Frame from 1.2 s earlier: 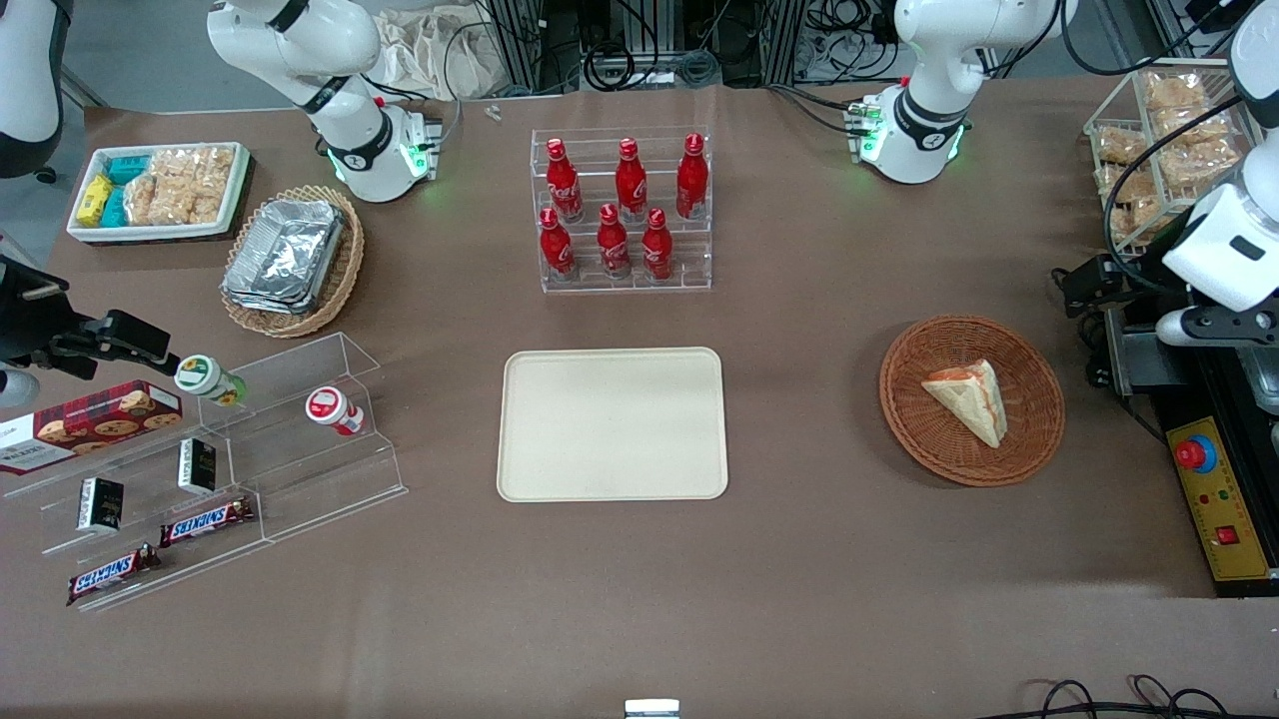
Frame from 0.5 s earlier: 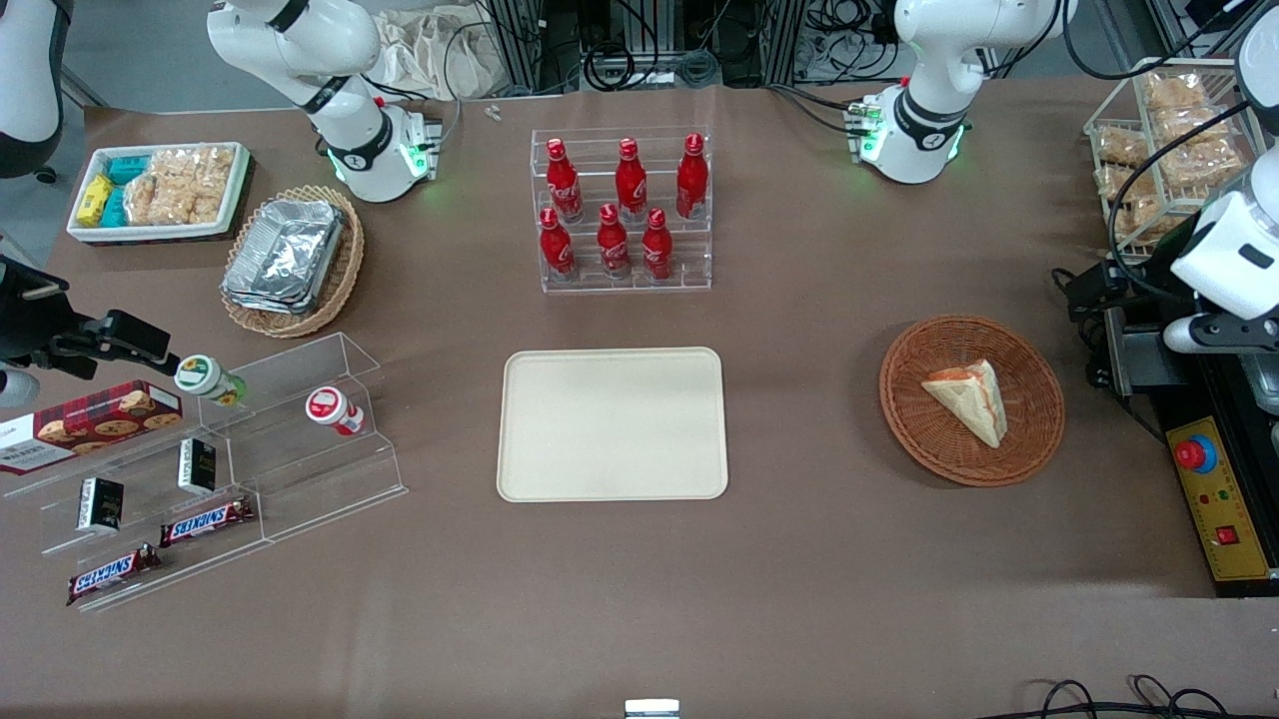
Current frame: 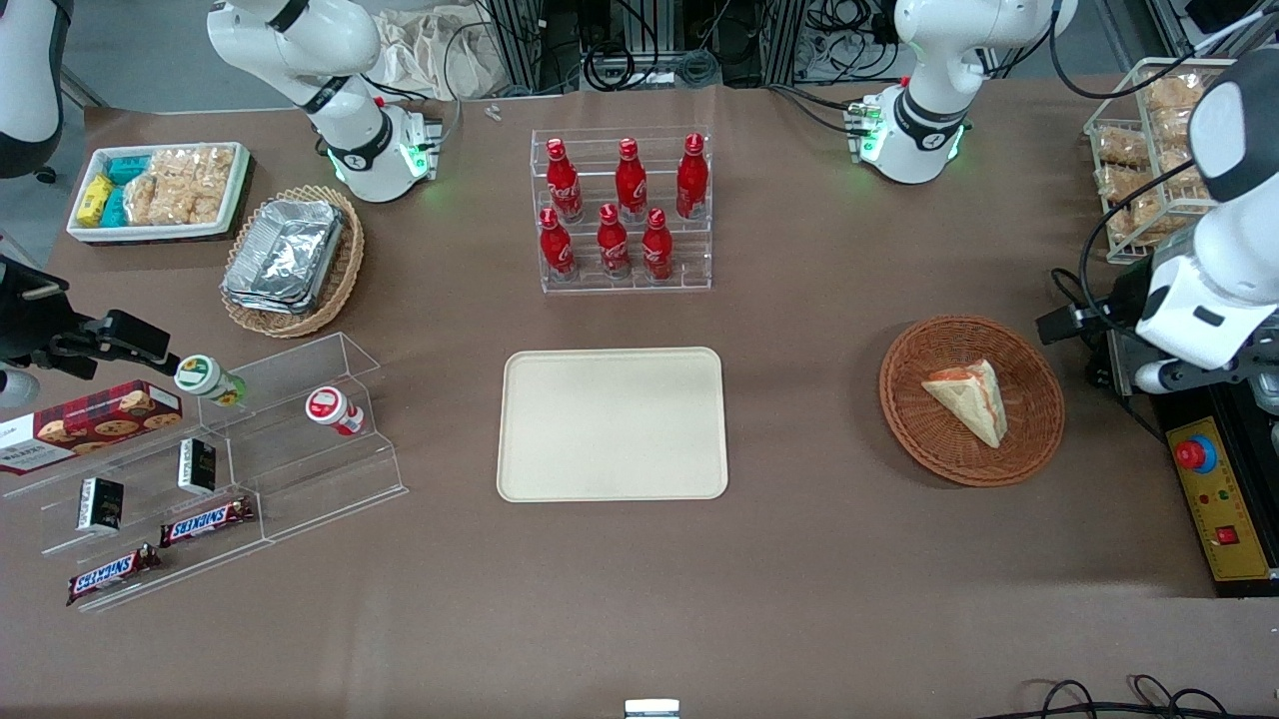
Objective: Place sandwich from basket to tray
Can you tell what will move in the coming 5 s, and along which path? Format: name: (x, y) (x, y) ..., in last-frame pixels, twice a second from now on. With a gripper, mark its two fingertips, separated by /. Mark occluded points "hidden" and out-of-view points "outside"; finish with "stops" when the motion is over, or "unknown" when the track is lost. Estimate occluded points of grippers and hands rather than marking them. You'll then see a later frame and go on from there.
triangular sandwich: (969, 399) (969, 399) (969, 399) (969, 399) (970, 401) (975, 412) (932, 395) (882, 374) (830, 359) (744, 402) (700, 421)
gripper: (1043, 341)/(1114, 324) (999, 374)/(1053, 345) (968, 387)/(1010, 354) (951, 401)/(991, 370) (947, 407)/(978, 381) (959, 410)/(972, 396) (1008, 377)/(1016, 367) (998, 332)/(1010, 324) (808, 327)/(823, 324) (705, 381)/(717, 380) (687, 400)/(699, 399)

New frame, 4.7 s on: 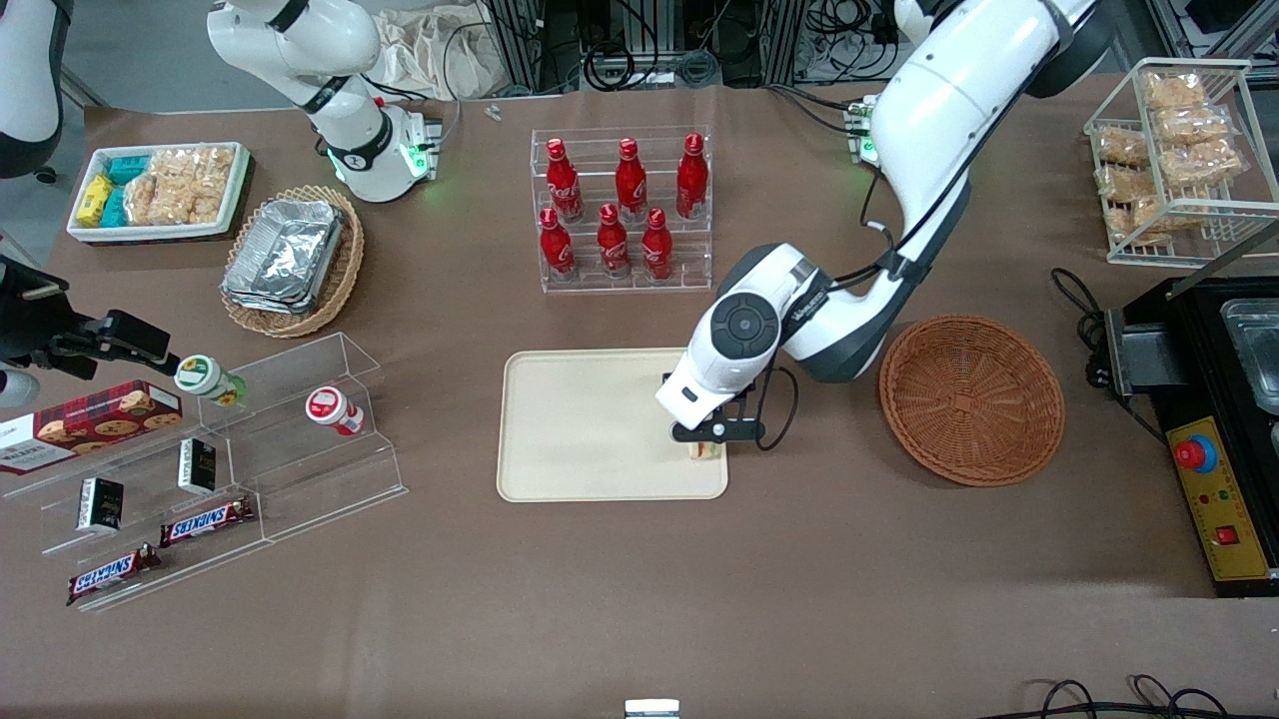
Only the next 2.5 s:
gripper: (694, 397)/(706, 397) (682, 401)/(693, 401) (677, 406)/(706, 406) (664, 410)/(717, 410) (663, 426)/(720, 422) (736, 395)/(804, 381)

